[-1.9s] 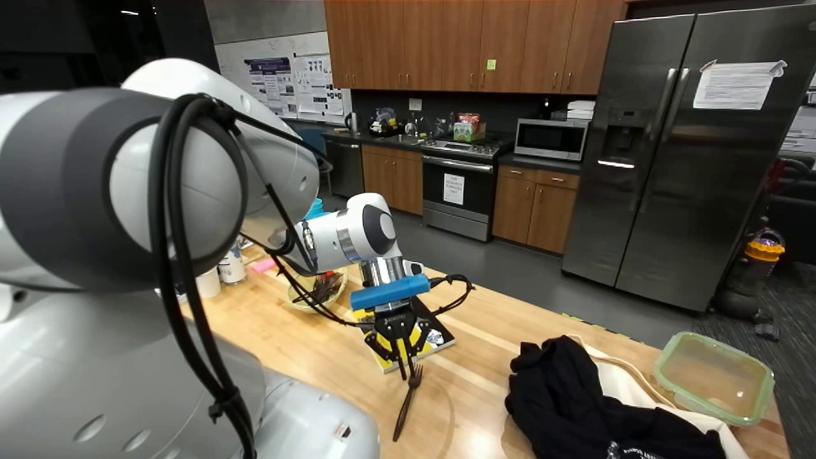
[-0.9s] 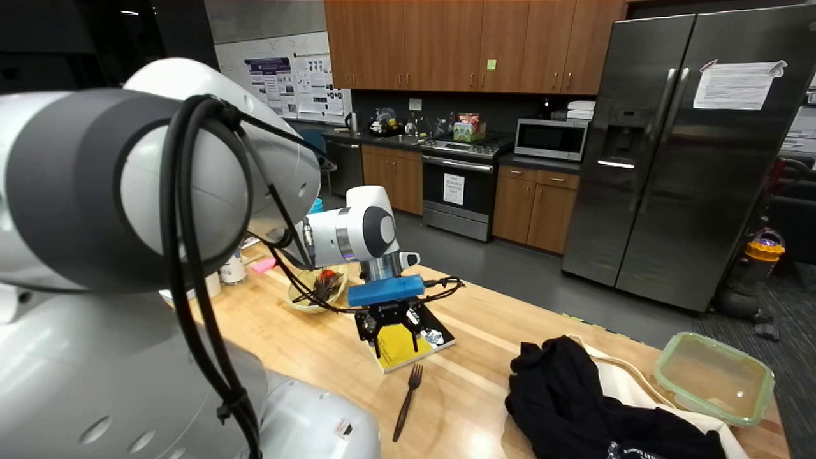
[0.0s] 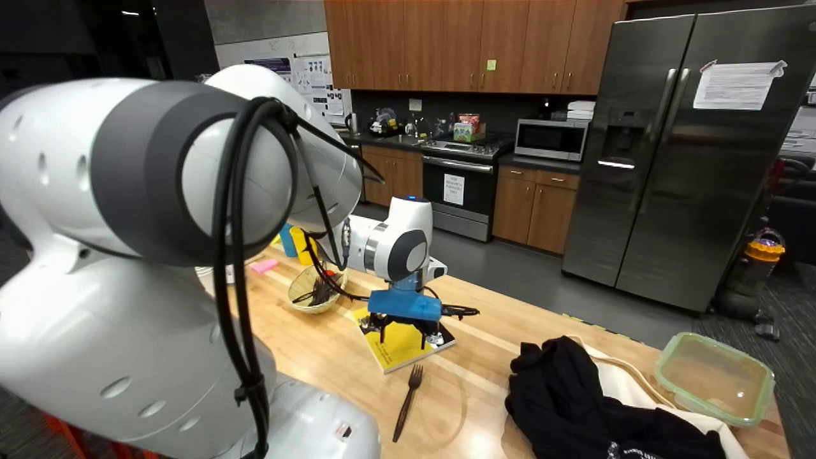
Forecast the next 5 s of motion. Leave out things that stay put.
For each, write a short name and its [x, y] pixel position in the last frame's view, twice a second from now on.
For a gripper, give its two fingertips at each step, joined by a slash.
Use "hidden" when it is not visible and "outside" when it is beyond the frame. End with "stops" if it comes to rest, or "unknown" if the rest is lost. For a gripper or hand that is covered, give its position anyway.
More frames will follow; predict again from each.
black plastic fork: [408, 400] [408, 400] [408, 400] [408, 401] [413, 400] [429, 384] [439, 366] [422, 338] [384, 306] [340, 291] [324, 287]
gripper: [420, 346]/[384, 341] [432, 352]/[395, 345] [440, 361]/[403, 352] [445, 377]/[408, 365] [446, 378]/[420, 371] [444, 380]/[437, 378] [442, 378]/[442, 378] [427, 347]/[426, 347] [394, 315]/[387, 318] [380, 278]/[358, 294] [363, 247]/[340, 273]

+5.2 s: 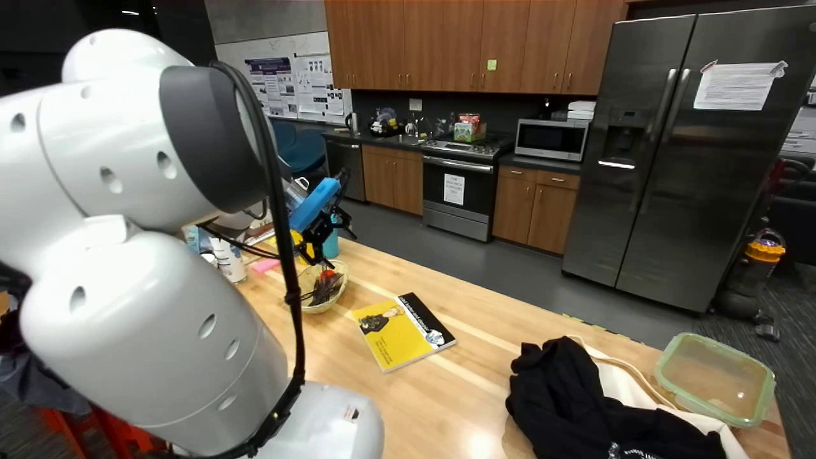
gripper: [355, 240]/[335, 267] [333, 237]/[313, 260] [331, 236]/[309, 259] [331, 236]/[309, 259] [309, 239]/[289, 262] [274, 245]/[256, 267] [292, 232]/[272, 253] [313, 230]/[291, 250] [314, 236]/[292, 255] [317, 247]/[291, 262] [323, 246]/[297, 258]

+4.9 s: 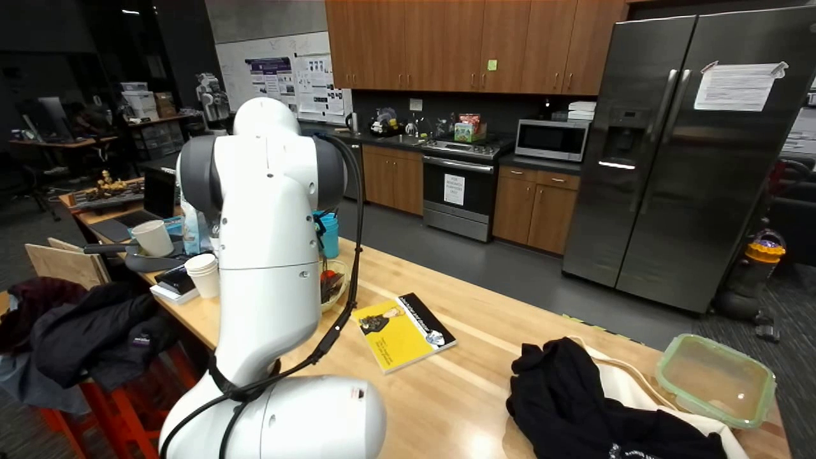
gripper: [322, 248]/[296, 260] [324, 244]/[298, 257] [324, 244]/[298, 256] [323, 244]/[298, 257] [329, 243]/[302, 249] [343, 251]/[316, 252] [334, 259]/[306, 260] [333, 263]/[305, 264] [339, 275]/[311, 276] [333, 280]/[317, 280] [326, 280]/[322, 280]

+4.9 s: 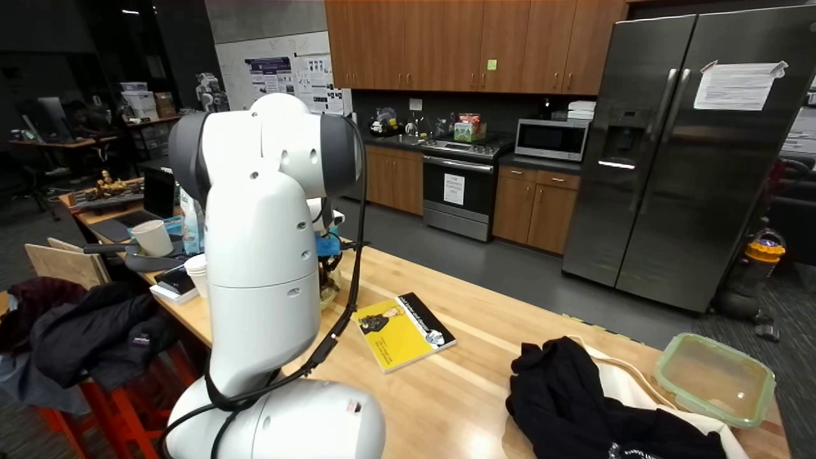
gripper: [327, 280]/[321, 280] [324, 280]/[320, 280] [327, 279]/[313, 280] [333, 274]/[305, 277] [323, 267]/[298, 272] [313, 268]/[304, 271] [321, 269]/[309, 271] [330, 272]/[313, 275] [323, 276]/[321, 276] [322, 275]/[321, 276] [311, 265]/[309, 265]

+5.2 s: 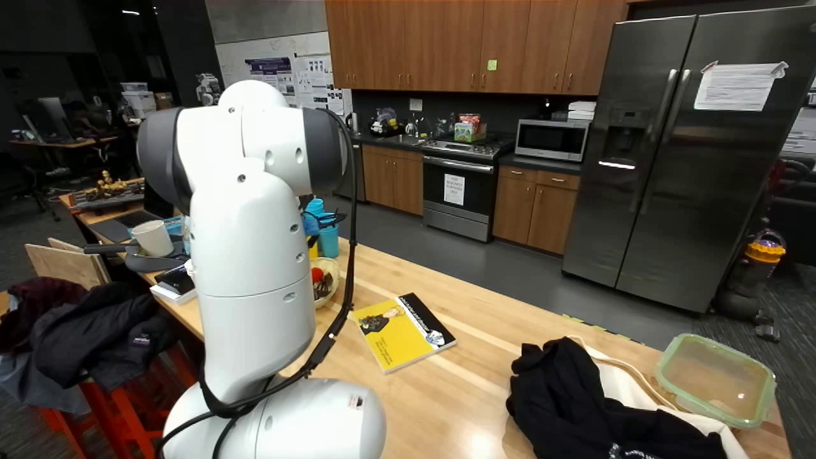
black plastic fork: [314, 273] [316, 266] [343, 272] [358, 278] [354, 293] [337, 308] [322, 321] [318, 329] [317, 334] [322, 341] [326, 349]
gripper: [307, 257]/[305, 258] [321, 250]/[319, 250] [352, 258]/[350, 258] [367, 272]/[366, 273] [360, 289]/[359, 290] [339, 313]/[339, 314] [328, 334]/[327, 334] [319, 347]/[318, 347] [313, 350]/[312, 350] [318, 355]/[316, 355] [330, 359]/[329, 360]

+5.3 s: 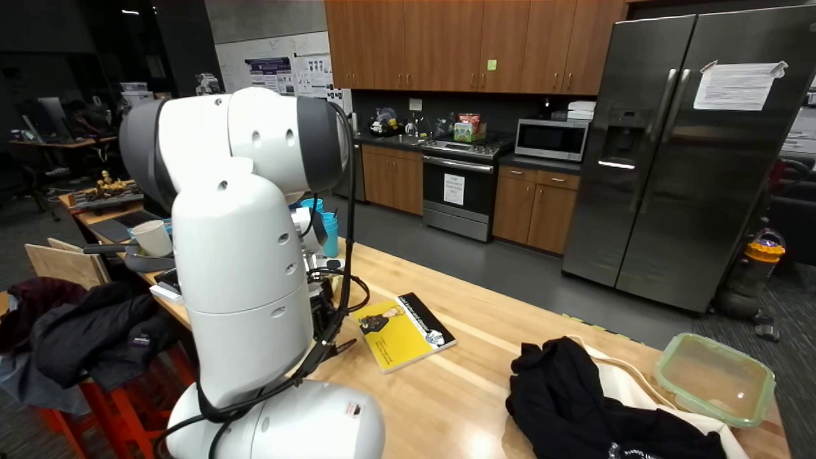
black plastic fork: [329, 354] [338, 350] [352, 332] [366, 312] [377, 294] [375, 300] [378, 318] [376, 324] [375, 324] [377, 323] [391, 321]
gripper: [333, 357]/[332, 357] [338, 355]/[337, 355] [359, 332]/[357, 333] [371, 305]/[369, 306] [379, 284]/[378, 285] [377, 292]/[375, 292] [385, 305]/[384, 305] stops

